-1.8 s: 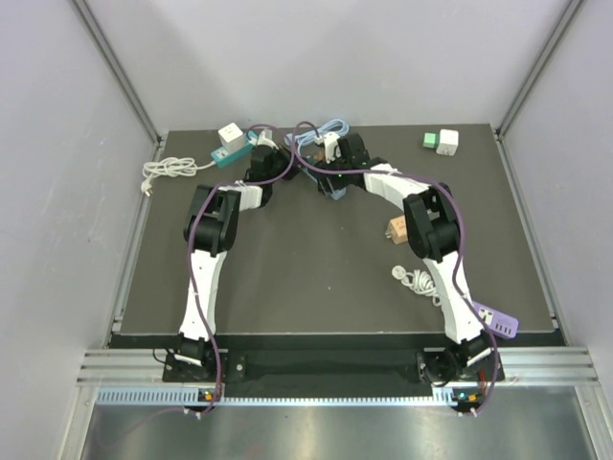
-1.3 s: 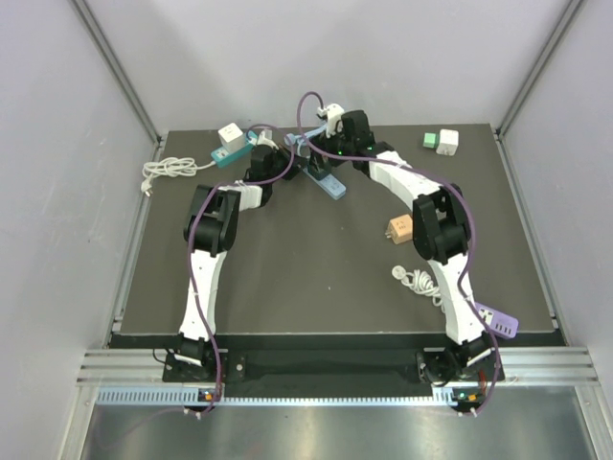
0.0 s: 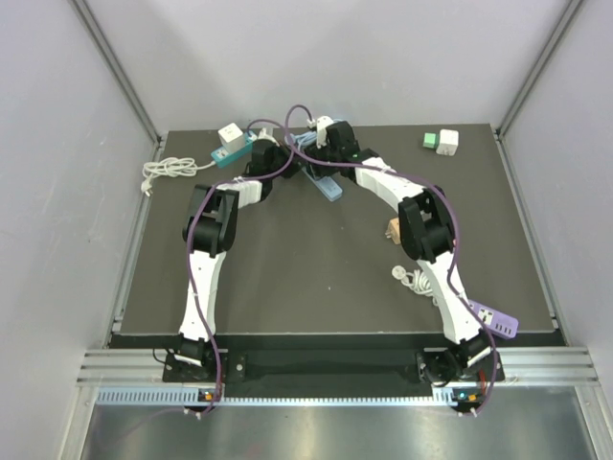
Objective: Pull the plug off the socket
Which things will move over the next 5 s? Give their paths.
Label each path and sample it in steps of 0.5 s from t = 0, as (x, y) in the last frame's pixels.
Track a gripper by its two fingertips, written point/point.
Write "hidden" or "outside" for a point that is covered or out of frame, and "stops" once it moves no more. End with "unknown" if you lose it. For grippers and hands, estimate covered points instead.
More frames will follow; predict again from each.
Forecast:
light blue power strip: (321, 179) (321, 178) (320, 178) (322, 178) (327, 180) (332, 182) (332, 181) (338, 161) (339, 165) (337, 166) (334, 167)
dark green cube plug: (318, 167) (319, 164) hidden (319, 164) (326, 164) (332, 165) (329, 167) (339, 148) (336, 152) (333, 153) (330, 154)
robot's left gripper: (308, 162)/(308, 162) (308, 160)/(308, 160) (306, 164)/(306, 164) (308, 164)/(308, 164) (313, 167)/(313, 167) (320, 165)/(320, 165) (320, 165)/(320, 165) (319, 173)/(319, 173) (310, 186)/(311, 186) (318, 178)/(323, 172) (322, 177)/(326, 169)
robot's right gripper: (312, 171)/(326, 164) (314, 165)/(328, 161) (311, 169)/(325, 162) (315, 165)/(330, 162) (320, 170)/(335, 165) (329, 166)/(343, 165) (323, 169)/(339, 163) (330, 145)/(345, 143) (328, 152)/(343, 148) (320, 153)/(336, 149) (319, 153)/(335, 149)

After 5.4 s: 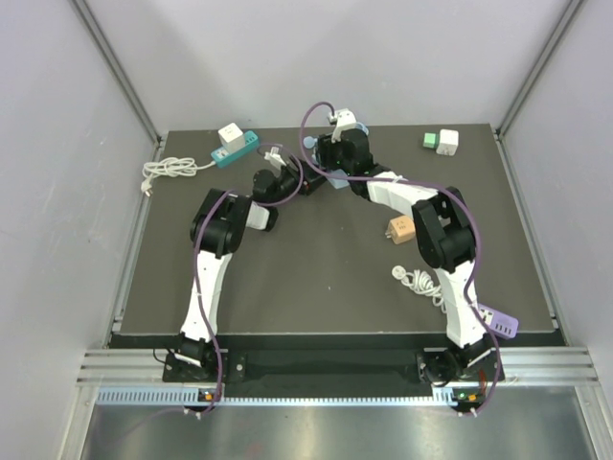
dark green cube plug: (328, 155) (330, 157) (334, 160) (348, 156) (375, 163) (413, 190) (422, 207) stops
robot's left gripper: (327, 176)/(330, 167) (326, 177)/(328, 173) (327, 182)/(329, 177) (317, 181)/(329, 170) (293, 183)/(310, 175) (284, 181)/(302, 175) (280, 178)/(300, 171) (279, 178)/(300, 172) (240, 131)/(266, 119) (222, 145)/(246, 131) (217, 146)/(239, 131)
robot's right gripper: (318, 153)/(334, 149) (318, 158)/(334, 153) (326, 149)/(343, 148) (344, 144)/(360, 144) (360, 155)/(377, 158) (414, 193)/(427, 202) (419, 203)/(431, 213) (423, 190)/(448, 205) (344, 140)/(371, 145) (332, 151)/(358, 153) (332, 152)/(357, 153)

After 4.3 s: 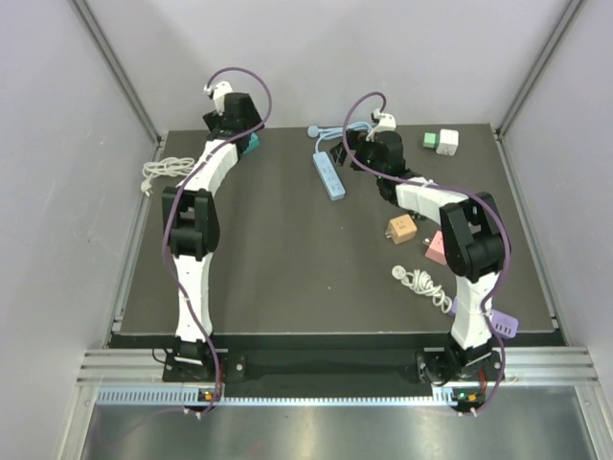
teal power strip: (235, 149) (234, 149) (234, 147) (235, 143) (236, 143) (236, 143) (236, 143) (233, 161) (247, 183) stops
large white cube plug: hidden hidden hidden hidden hidden (230, 131) (230, 131) (227, 149) (242, 172) stops
robot's left gripper: (225, 135)/(250, 122) (214, 149)/(237, 134) (220, 144)/(242, 130) (232, 146)/(233, 146) (226, 151)/(242, 146) (196, 154)/(217, 148) (209, 157)/(227, 150) (216, 178)/(229, 169) (217, 194)/(236, 182) (217, 164)/(242, 153) (226, 174)/(251, 165)
robot's right gripper: (332, 151)/(357, 153) (332, 152)/(358, 153) (330, 153)/(355, 153) (318, 156)/(342, 155) (306, 161)/(329, 158) (308, 160)/(331, 157) (308, 158)/(331, 156) (308, 159)/(330, 157) (306, 163)/(328, 161) (304, 159)/(326, 157) (303, 164)/(325, 162)

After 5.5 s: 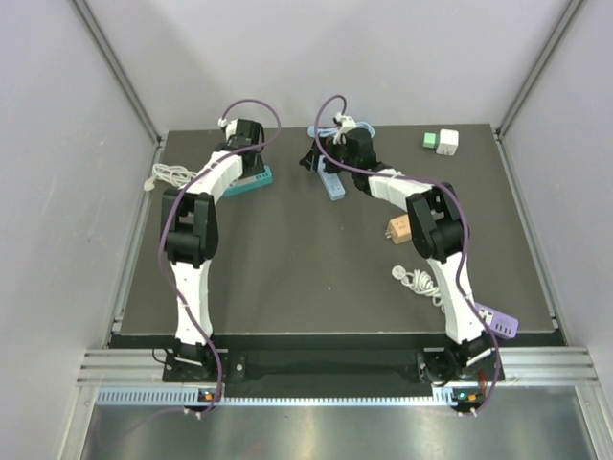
large white cube plug: (243, 172) hidden hidden hidden hidden hidden (245, 176) (242, 184) (277, 200) (337, 223) (348, 227)
robot's left gripper: (234, 178)/(252, 173) (231, 188)/(251, 182) (233, 180)/(253, 175) (237, 180)/(256, 175) (236, 184)/(256, 178) (235, 191)/(254, 184) (238, 188)/(253, 176) (233, 194)/(251, 185) (265, 208)/(283, 202) (329, 231)/(346, 227) (336, 234)/(356, 230)
robot's right gripper: (300, 163)/(321, 161) (278, 175)/(294, 176) (270, 176)/(282, 179) (266, 177)/(275, 180) (261, 176)/(266, 177) (260, 178)/(264, 179) (262, 172)/(267, 174) (261, 171)/(267, 172) (273, 173)/(292, 174) (358, 134)/(381, 139) (381, 141)/(403, 148)

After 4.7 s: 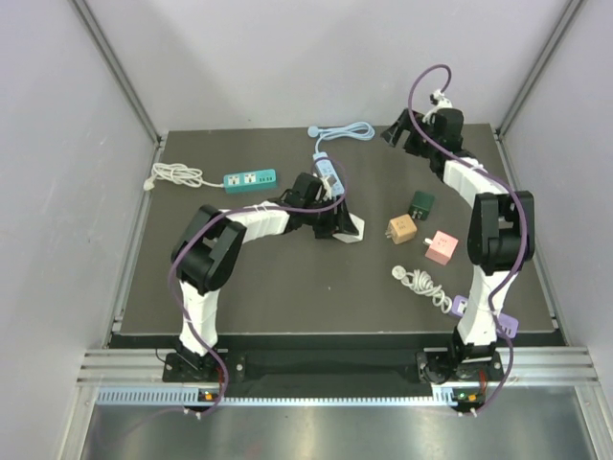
small light green plug: hidden hidden hidden (430, 141) (430, 141) (430, 141) (429, 140) (418, 147) (390, 166) (369, 171) (367, 170)
small white cube socket: hidden hidden hidden hidden (447, 142) (447, 142) (446, 143) (435, 152) (406, 168) (385, 171) (383, 169)
robot's left gripper: (341, 235)/(356, 232) (327, 229)/(352, 227) (314, 155)/(343, 156) (340, 156)/(359, 160) (332, 149)/(347, 153) (337, 150)/(350, 154) (337, 148)/(350, 151) (341, 143)/(354, 147) (347, 147)/(362, 151) (350, 157)/(364, 158) (356, 164)/(366, 161)
robot's right gripper: (381, 135)/(403, 143) (381, 141)/(403, 149) (390, 147)/(413, 156) (416, 147)/(440, 162) (450, 124)/(472, 142) (441, 121)/(463, 137) (437, 135)/(457, 150) (436, 137)/(449, 148) (395, 163)/(407, 171) (378, 163)/(390, 168) (376, 160)/(386, 166)

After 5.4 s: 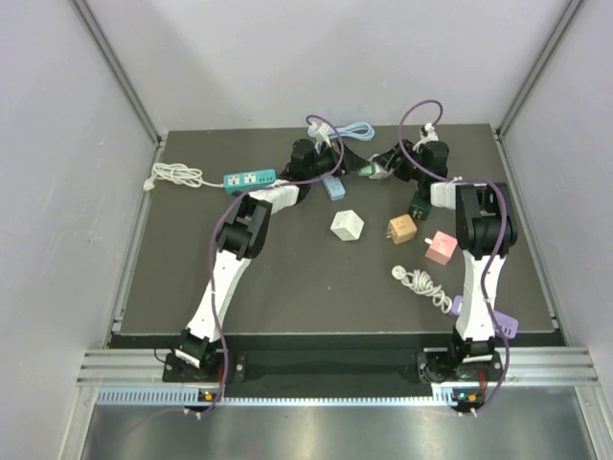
small light green plug: (366, 170) (364, 164) (362, 160) (362, 162) (361, 165) (360, 166) (359, 167) (359, 167) (359, 166) (356, 167) (338, 163)
robot's left gripper: (359, 165)/(369, 163) (363, 172)/(371, 171) (361, 167)/(365, 166) (361, 168)/(365, 168) (355, 163)/(365, 162) (359, 161)/(363, 161) (356, 163)/(360, 163) (358, 161)/(363, 161) (356, 160)/(361, 161) (356, 163)/(360, 163) (340, 159)/(344, 158)

